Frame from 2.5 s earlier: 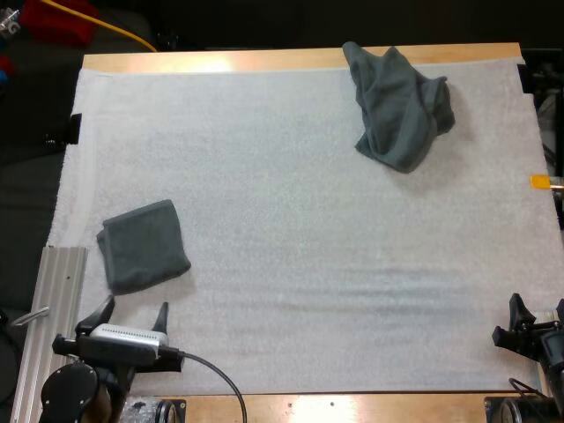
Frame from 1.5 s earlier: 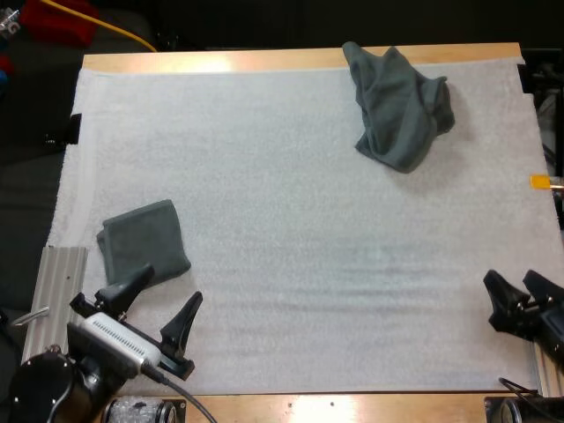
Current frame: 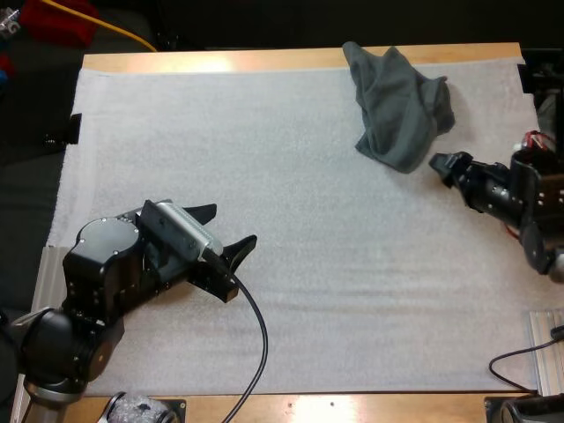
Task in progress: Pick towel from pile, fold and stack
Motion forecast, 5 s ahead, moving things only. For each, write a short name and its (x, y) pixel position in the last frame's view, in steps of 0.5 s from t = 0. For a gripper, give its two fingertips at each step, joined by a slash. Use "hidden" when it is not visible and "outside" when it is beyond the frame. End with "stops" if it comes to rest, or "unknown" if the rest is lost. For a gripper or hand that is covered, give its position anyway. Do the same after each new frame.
dark gray towel: (398, 106) (398, 106) (398, 105) (398, 104) (398, 100) (393, 104) (391, 120) (399, 148) (349, 196) (302, 244) (321, 272)
robot's right gripper: (436, 161)/(466, 170) (426, 156)/(451, 169) (418, 145)/(441, 160) (404, 144)/(417, 151) (416, 141)/(417, 141) (424, 107)/(426, 106) (419, 64)/(421, 63) (429, 91)/(431, 90) (362, 152)/(363, 151) (334, 187)/(336, 185) (341, 205)/(343, 203)

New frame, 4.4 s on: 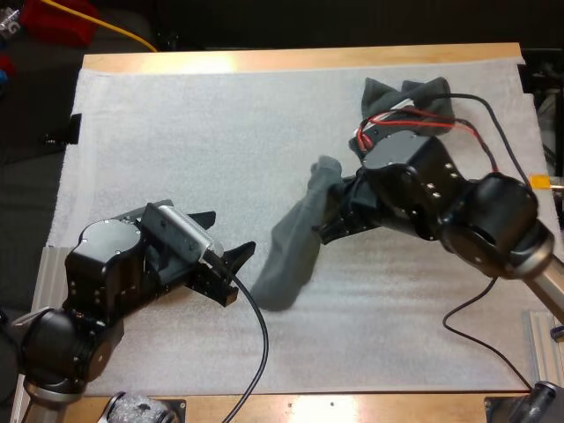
dark gray towel: (298, 238) (317, 266) (325, 278) (325, 278) (331, 272) stops
robot's left gripper: (220, 222)/(256, 244) (220, 222)/(256, 245) (220, 222)/(256, 245) (220, 222)/(256, 245) (220, 222)/(256, 245) (220, 222)/(256, 245) (220, 226)/(255, 248) (219, 233)/(254, 254) stops
robot's right gripper: (335, 180)/(336, 179) (336, 203)/(337, 201) (374, 233)/(375, 232) (382, 253)/(383, 252) (407, 248)/(428, 228) (402, 240)/(439, 213) (389, 248)/(430, 226) (402, 258)/(444, 249) (394, 243)/(431, 251) (387, 247)/(421, 258) (389, 245)/(405, 251)

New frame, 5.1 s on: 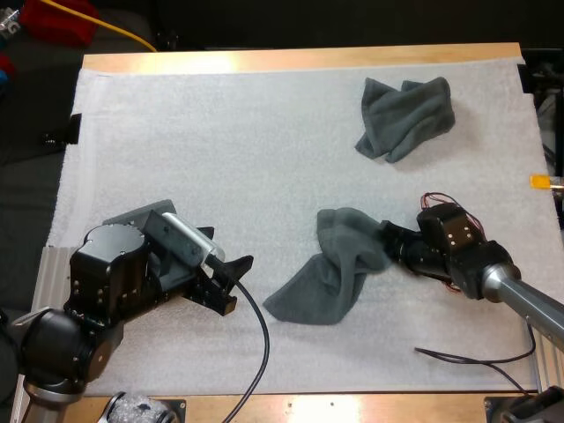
dark gray towel: (330, 269) (333, 264) (356, 236) (369, 222) (368, 225) (346, 251) (332, 269) (325, 279) stops
robot's left gripper: (218, 237)/(253, 258) (218, 237)/(253, 258) (218, 237)/(253, 258) (218, 237)/(253, 258) (218, 237)/(253, 258) (218, 237)/(253, 258) (215, 236)/(250, 256) (209, 232)/(246, 252) (207, 240)/(244, 259) (207, 266)/(243, 283) (205, 298)/(240, 314)
robot's right gripper: (391, 244)/(401, 247) (395, 226)/(396, 226) (415, 166)/(415, 166) (427, 126)/(428, 125) (349, 209)/(349, 208) (314, 271)/(314, 271) (277, 310)/(277, 309) (278, 329)/(301, 286) (321, 309)/(351, 268) (373, 296)/(411, 259) (420, 291)/(464, 264)

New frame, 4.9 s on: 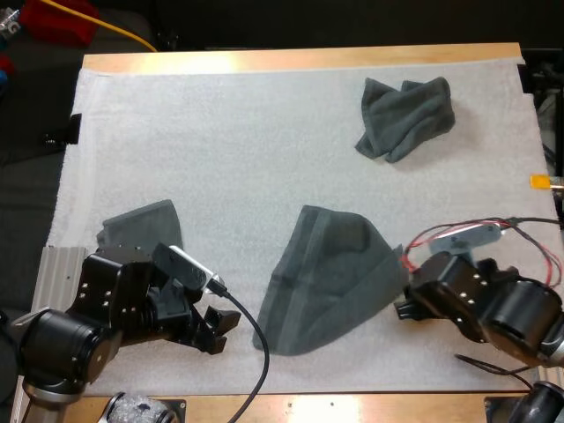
robot's left gripper: (206, 296)/(240, 312) (205, 299)/(240, 315) (205, 302)/(239, 317) (202, 311)/(237, 326) (202, 311)/(237, 326) (204, 305)/(239, 320) (207, 294)/(242, 310) (207, 294)/(242, 310) (208, 294)/(242, 310) (211, 306)/(244, 321) (211, 306)/(244, 321)
robot's right gripper: (418, 286)/(463, 258) (407, 291)/(448, 271) (409, 296)/(445, 284) (396, 291)/(426, 280) (379, 291)/(399, 277) (378, 298)/(392, 289) (382, 289)/(395, 276) (397, 304)/(421, 294) (401, 318)/(426, 310) (395, 309)/(420, 304) (373, 320)/(395, 310)

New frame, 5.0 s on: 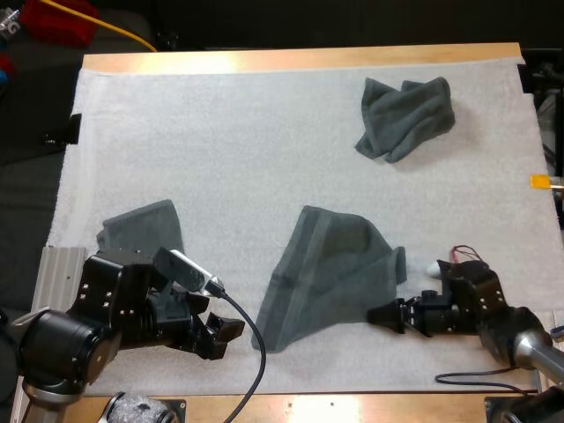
dark gray towel: (327, 279) (328, 279) (332, 281) (344, 286) (348, 288) (348, 288) (348, 288) (348, 288) (347, 280) (346, 270) (354, 294)
robot's left gripper: (211, 306)/(244, 321) (211, 306)/(244, 321) (212, 305)/(245, 320) (225, 287)/(258, 299) (249, 334)/(281, 341) (266, 337)/(297, 337) (279, 347)/(309, 342) (282, 348)/(310, 342) (289, 342)/(291, 341) (289, 304)/(291, 305) (286, 282)/(288, 282)
robot's right gripper: (373, 320)/(395, 310) (383, 308)/(394, 305) (397, 309)/(398, 309) (424, 326)/(426, 326) (428, 333)/(429, 332) (428, 333)/(429, 332) (428, 333)/(429, 332) (428, 333)/(429, 332) (428, 333)/(429, 332) (426, 279)/(427, 278) (441, 260)/(443, 259)

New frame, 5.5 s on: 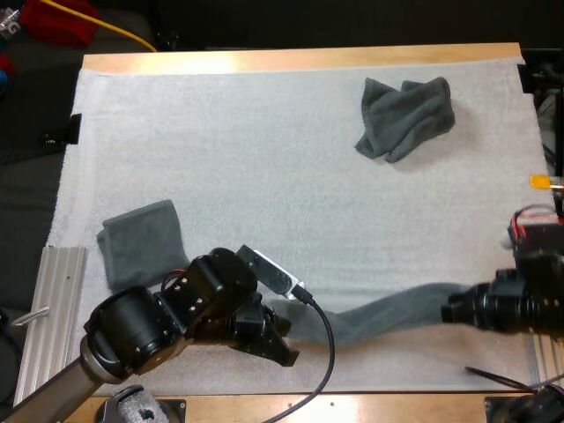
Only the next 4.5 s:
dark gray towel: (361, 319) (350, 323) (339, 328) (336, 309) (332, 290) (329, 274) (329, 272) (329, 267) (329, 262) (330, 256)
robot's left gripper: (288, 326)/(290, 327) (261, 333)/(263, 334) (277, 315)/(279, 316) (282, 270)/(284, 271) (282, 247)/(284, 246) (271, 227)/(272, 226) (276, 231)/(279, 228) (282, 220)/(286, 216) (266, 208)/(278, 183) (262, 201)/(274, 178)
robot's right gripper: (452, 296)/(454, 295) (434, 325)/(435, 323) (406, 307)/(408, 306) (398, 269)/(400, 269) (391, 246)/(392, 245) (388, 231)/(390, 231) (373, 220)/(374, 221) (385, 198)/(386, 199) (380, 177)/(393, 189) (375, 168)/(398, 174)

